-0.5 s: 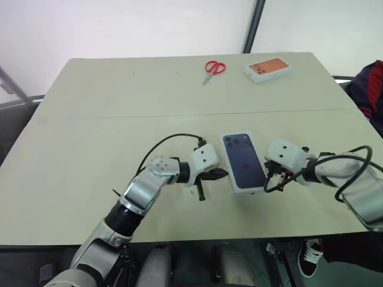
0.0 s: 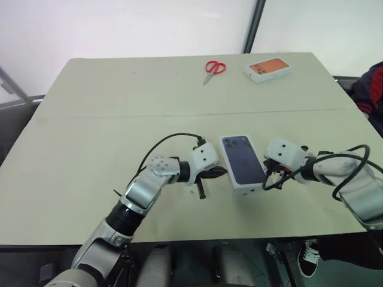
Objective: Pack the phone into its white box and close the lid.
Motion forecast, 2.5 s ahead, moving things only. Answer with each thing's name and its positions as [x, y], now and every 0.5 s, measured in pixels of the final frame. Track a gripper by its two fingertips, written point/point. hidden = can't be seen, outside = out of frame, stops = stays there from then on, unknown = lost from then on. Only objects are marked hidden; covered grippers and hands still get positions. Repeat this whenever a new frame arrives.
left gripper: [227, 171]/[226, 173] [227, 173]/[226, 175] [230, 154]/[229, 156] [234, 139]/[233, 142] [216, 151]/[215, 153] [136, 144]/[135, 146]
right gripper: [264, 164]/[263, 162] [266, 173]/[265, 170] [262, 174]/[262, 171] [259, 177]/[259, 175] [257, 175]/[258, 173] [260, 132]/[261, 130]

